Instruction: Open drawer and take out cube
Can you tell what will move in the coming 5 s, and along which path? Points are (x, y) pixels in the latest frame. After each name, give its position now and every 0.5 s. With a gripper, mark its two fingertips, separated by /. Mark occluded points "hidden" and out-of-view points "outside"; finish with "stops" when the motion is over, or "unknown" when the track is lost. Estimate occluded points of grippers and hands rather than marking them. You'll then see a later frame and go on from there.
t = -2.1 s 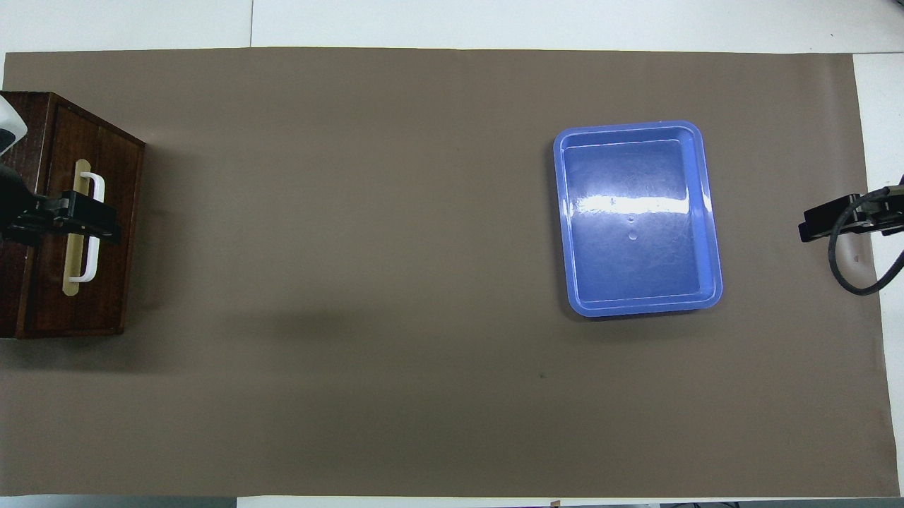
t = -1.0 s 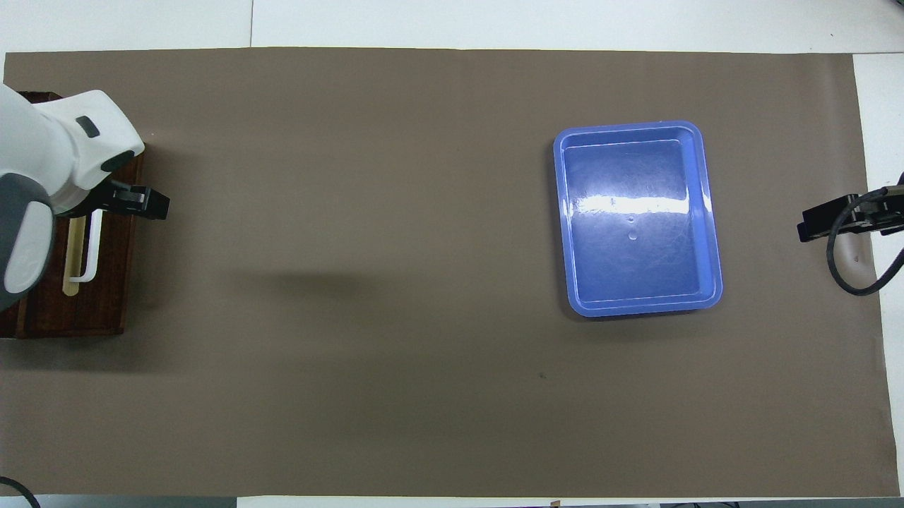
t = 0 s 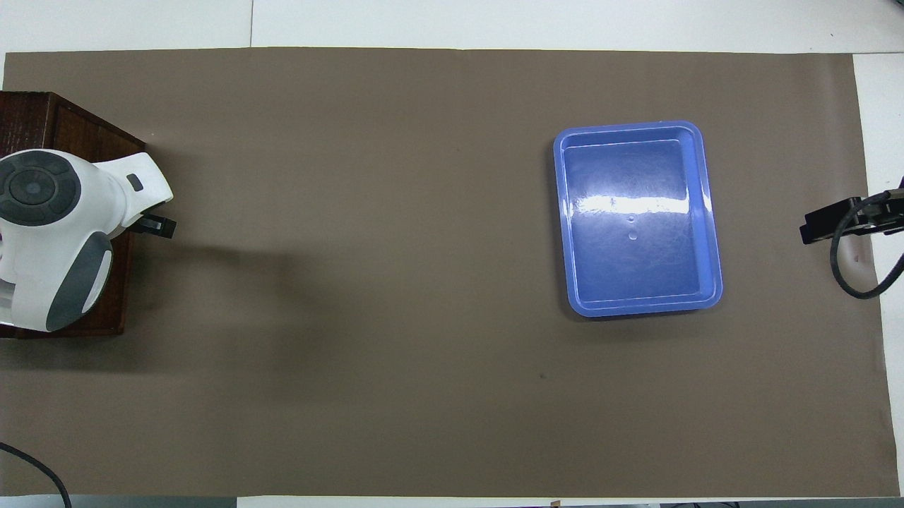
wooden drawer with white handle: (68, 222) (68, 222) (68, 222) (81, 222) (103, 222) stops
yellow cube: hidden hidden hidden hidden hidden hidden (123, 244) (123, 244) (122, 243) (120, 238) (94, 199)
robot's left gripper: (154, 221)/(91, 204) (150, 223)/(88, 204) (146, 224)/(84, 203) (189, 221)/(129, 203) (250, 226)/(193, 210) (231, 198)/(165, 188) (88, 174)/(21, 202) (118, 195)/(74, 241) (132, 204)/(94, 249) (125, 211)/(103, 238) (94, 170)/(71, 203)
robot's right gripper: (885, 225)/(809, 234) (875, 223)/(799, 233) (854, 215)/(779, 227) (859, 217)/(784, 229) (855, 217)/(780, 229) (852, 221)/(778, 233) (850, 224)/(777, 236) (849, 225)/(775, 237) (845, 228)/(771, 236) (746, 256)/(681, 235) (610, 261)/(563, 216)

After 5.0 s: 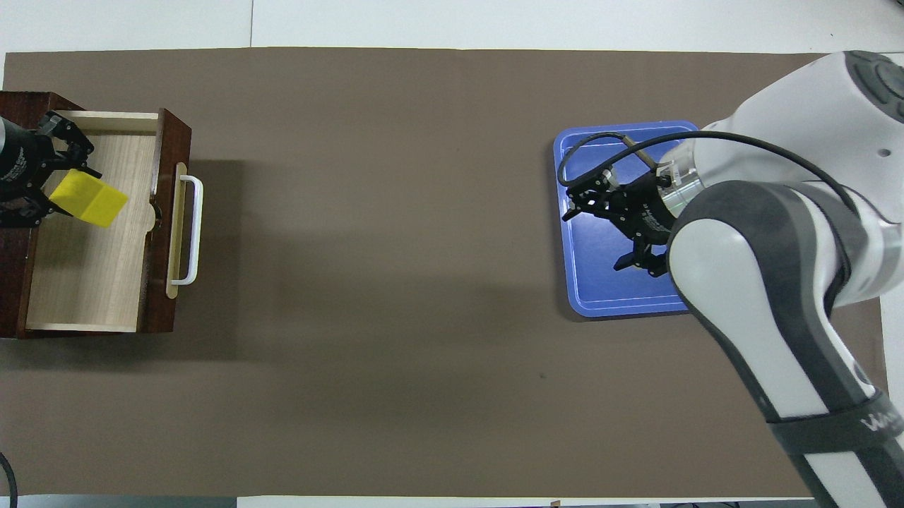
yellow cube: (89, 199) (221, 199) (331, 236) (403, 255) (415, 261) (420, 264) (418, 264) (415, 262) (414, 262) (414, 262) (440, 238)
robot's left gripper: (90, 170)/(67, 203) (209, 177)/(202, 215) (310, 218)/(314, 254) (380, 242)/(387, 276) (394, 249)/(402, 282) (397, 252)/(405, 285) (396, 252)/(404, 286) (393, 251)/(401, 284) (392, 250)/(400, 284) (388, 247)/(397, 284) (302, 201)/(316, 257)
robot's right gripper: (615, 261)/(567, 216) (525, 262)/(496, 205) (492, 273)/(473, 213) (448, 282)/(433, 224) (437, 283)/(425, 226) (432, 289)/(419, 232) (424, 295)/(410, 239) (426, 293)/(412, 237) (419, 283)/(410, 250) (418, 282)/(410, 249) (428, 266)/(421, 233)

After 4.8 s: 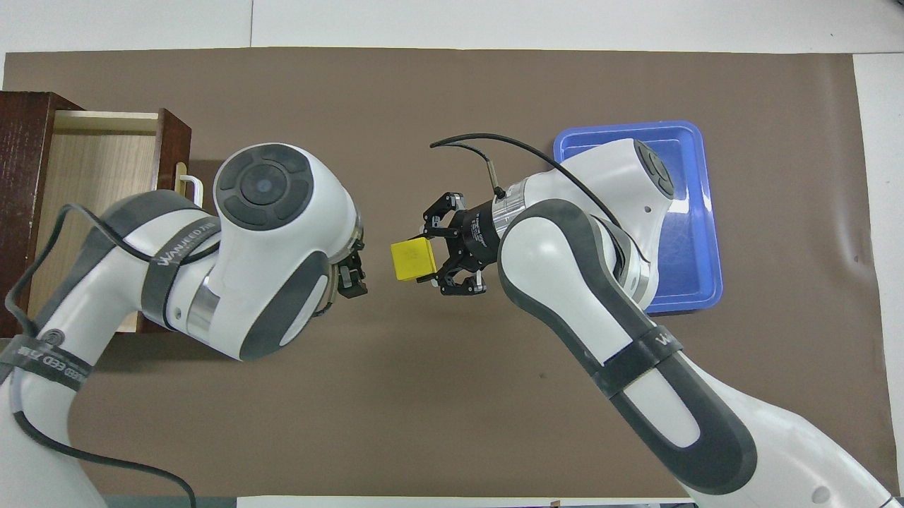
wooden drawer with white handle: (106, 222) (106, 222) (73, 222) stops
yellow cube: (414, 258) (495, 196) (589, 179) (623, 201) (622, 220) (629, 226) stops
robot's left gripper: (339, 213)/(355, 270) (205, 178)/(211, 233) (102, 177)/(95, 233) (85, 184)/(69, 240) (106, 216)/(47, 264) (126, 239)/(53, 255) (123, 247)/(49, 255) (119, 250)/(44, 254) stops
robot's right gripper: (420, 277)/(413, 244) (489, 218)/(487, 184) (591, 197)/(591, 166) (621, 219)/(620, 191) (620, 236)/(617, 209) (626, 241)/(622, 213) (636, 243)/(630, 195) (652, 227)/(641, 178) (695, 224)/(668, 177) (783, 221)/(726, 202) (880, 235)/(802, 245)

